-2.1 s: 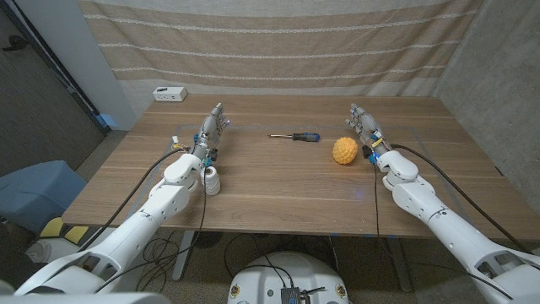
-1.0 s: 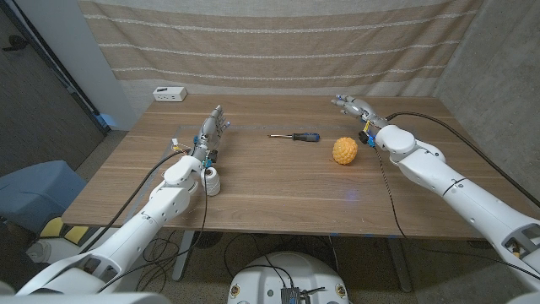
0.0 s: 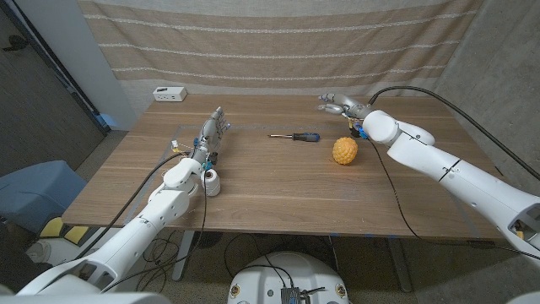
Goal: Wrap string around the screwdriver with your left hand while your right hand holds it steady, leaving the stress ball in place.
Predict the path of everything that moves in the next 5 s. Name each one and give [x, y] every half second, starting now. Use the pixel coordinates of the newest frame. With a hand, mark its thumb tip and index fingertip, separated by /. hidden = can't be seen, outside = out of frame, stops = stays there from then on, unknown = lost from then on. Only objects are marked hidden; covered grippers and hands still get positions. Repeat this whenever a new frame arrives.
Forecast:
right hand: [318, 107]/[320, 98] [311, 113]/[312, 103] [305, 119]/[306, 109] [301, 124]/[301, 114] [300, 128]/[299, 119] [302, 133]/[300, 123] [303, 136]/[302, 126] [305, 139]/[303, 129] stops

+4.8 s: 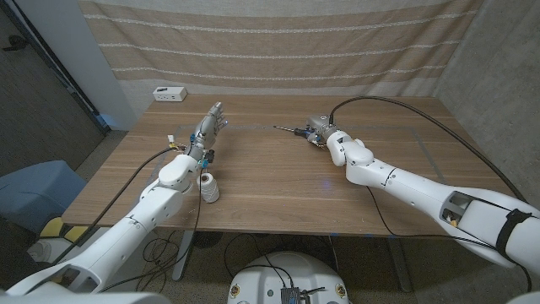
black and blue screwdriver: [299, 132] [300, 131] [298, 124] [297, 120] [296, 118] [296, 117] [295, 117] stops
left hand: [227, 122]/[220, 103] [218, 112]/[218, 96] [222, 112]/[215, 99] [225, 123]/[217, 108] [226, 141]/[221, 122] [227, 160]/[225, 135] [220, 172]/[220, 146] [218, 183]/[221, 163] [214, 186]/[219, 170] [207, 187]/[213, 173] [199, 188]/[208, 174]
right hand: [309, 139]/[306, 127] [310, 139]/[308, 127] [309, 133]/[307, 121] [309, 131]/[307, 118] [308, 130]/[307, 117] [308, 130]/[306, 116] stops

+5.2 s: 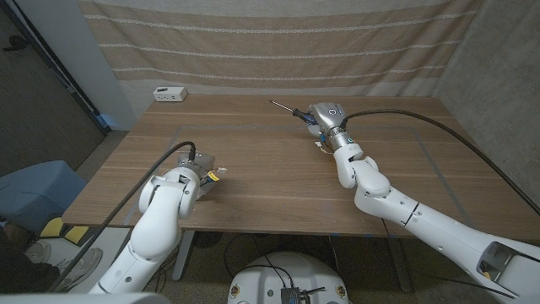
black and blue screwdriver: [295, 112] [295, 111] [295, 110] [293, 110] [283, 109] [272, 110] [262, 111] [256, 111] [256, 109] [268, 93] [276, 81]
spool of white string: [201, 184] [209, 169] [222, 147] [222, 117] [230, 104] [239, 94] [241, 82] [239, 72] [229, 70] [223, 77] [234, 95]
left hand: [197, 189]/[208, 175] [209, 176]/[216, 160] [225, 154]/[224, 136] [221, 126]/[224, 107] [223, 112]/[229, 93] [230, 100]/[238, 82] [226, 89]/[241, 69] [227, 79]/[238, 60] [221, 77]/[226, 58] [215, 84]/[219, 65] [226, 99]/[232, 83]
right hand: [308, 127]/[307, 111] [308, 126]/[306, 111] [307, 125]/[306, 110] [305, 125]/[305, 109] [298, 124]/[295, 108] [287, 124]/[283, 108] [281, 125]/[276, 109] [277, 126]/[272, 109] [276, 125]/[272, 107] [283, 112]/[284, 96] [289, 103]/[292, 86]

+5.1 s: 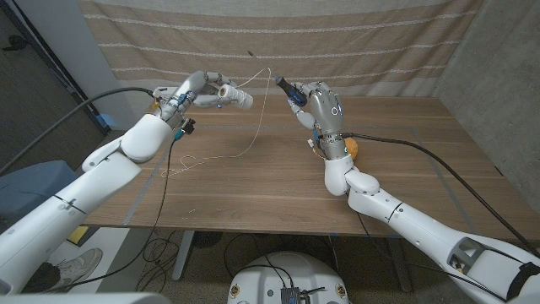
black and blue screwdriver: [278, 79] [278, 84] [276, 93] [268, 102] [260, 110] [265, 105] [273, 97] [280, 89] [285, 86] [285, 91] [282, 96]
spool of white string: [235, 97] [250, 108] [257, 104] [249, 82] [239, 68] [232, 73] [225, 82] [222, 90] [235, 98] [251, 96] [259, 86]
left hand: [228, 101]/[235, 85] [240, 110]/[247, 92] [244, 106]/[252, 87] [237, 87]/[248, 68] [230, 75]/[239, 57] [223, 79]/[232, 62] [216, 87]/[225, 71] [213, 94]/[222, 79] [225, 100]/[235, 85] [240, 98]/[251, 82] [246, 88]/[257, 73]
right hand: [289, 101]/[293, 84] [291, 104]/[293, 88] [290, 110]/[292, 94] [285, 118]/[284, 102] [279, 124]/[275, 108] [283, 121]/[280, 105] [288, 114]/[289, 99] [294, 108]/[297, 93] [297, 105]/[300, 90] [298, 108]/[300, 92] [298, 112]/[299, 96]

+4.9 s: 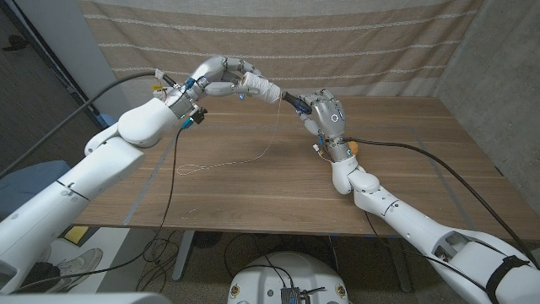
black and blue screwdriver: [283, 95] [278, 97] [273, 98] [270, 97] [273, 88] [275, 87] [275, 96] [276, 104] [276, 113] [272, 124] [269, 135]
spool of white string: [262, 88] [249, 78] [236, 69] [225, 65] [224, 84] [225, 96] [223, 101] [221, 106] [219, 111] [217, 124] [215, 137]
left hand: [248, 89]/[260, 74] [237, 82]/[247, 66] [226, 74]/[234, 57] [217, 71]/[224, 54] [215, 89]/[224, 73] [215, 100]/[224, 85] [213, 104]/[222, 90] [211, 109]/[220, 95] [209, 114]/[218, 101] [211, 126]/[217, 113] [213, 138]/[216, 125]
right hand: [299, 112]/[300, 95] [294, 113]/[295, 97] [290, 114]/[290, 98] [286, 113]/[288, 97] [288, 106]/[291, 90] [289, 103]/[292, 87] [290, 110]/[291, 94] [291, 117]/[290, 101] [291, 124]/[289, 108] [288, 133]/[285, 118] [285, 142]/[281, 128]

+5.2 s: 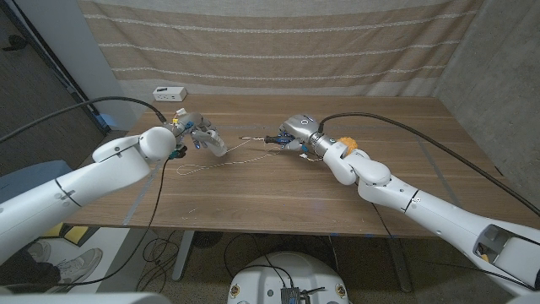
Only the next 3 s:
black and blue screwdriver: [267, 139] [266, 145] [264, 153] [266, 161] [268, 167] [269, 172] [270, 176]
left hand: [213, 143]/[215, 130] [212, 146]/[215, 134] [218, 145]/[217, 133] [227, 138]/[223, 120] [227, 124]/[222, 106] [224, 108]/[220, 94] [223, 99]/[219, 86]
right hand: [284, 146]/[279, 132] [283, 148]/[276, 135] [283, 152]/[275, 136] [281, 149]/[277, 130] [280, 135]/[279, 119] [281, 119]/[280, 106] [281, 110]/[281, 99]

